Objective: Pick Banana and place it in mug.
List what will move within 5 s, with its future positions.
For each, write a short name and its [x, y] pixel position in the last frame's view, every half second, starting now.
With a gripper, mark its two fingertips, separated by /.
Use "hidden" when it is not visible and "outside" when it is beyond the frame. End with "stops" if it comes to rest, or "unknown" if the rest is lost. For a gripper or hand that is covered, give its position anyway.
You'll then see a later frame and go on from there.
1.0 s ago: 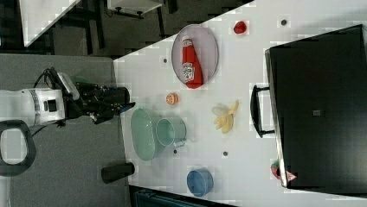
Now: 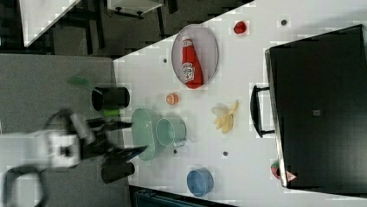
peeled yellow toy banana: [226, 118] [226, 118] [226, 118] [225, 116] [224, 113] [210, 113] [188, 116] [165, 123] [142, 131] [139, 133] [139, 134]
black two-finger gripper: [132, 124]/[147, 147] [178, 128]/[193, 145] [197, 120]/[212, 133] [207, 116]/[220, 126] [218, 113]/[228, 120] [207, 114]/[216, 120] [185, 116]/[194, 123] [162, 123]/[171, 131] [138, 132]/[149, 140] [135, 134]/[145, 141] [136, 135]/[144, 141]

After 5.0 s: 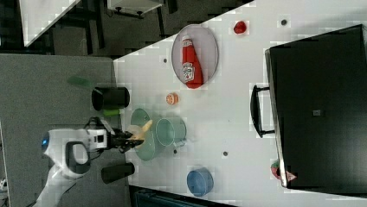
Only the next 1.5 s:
peeled yellow toy banana: [139, 134] [151, 133] [158, 132] [166, 132]
black two-finger gripper: [136, 135]/[144, 141] [142, 129]/[150, 138] [138, 123]/[147, 136] [135, 118]/[145, 134]

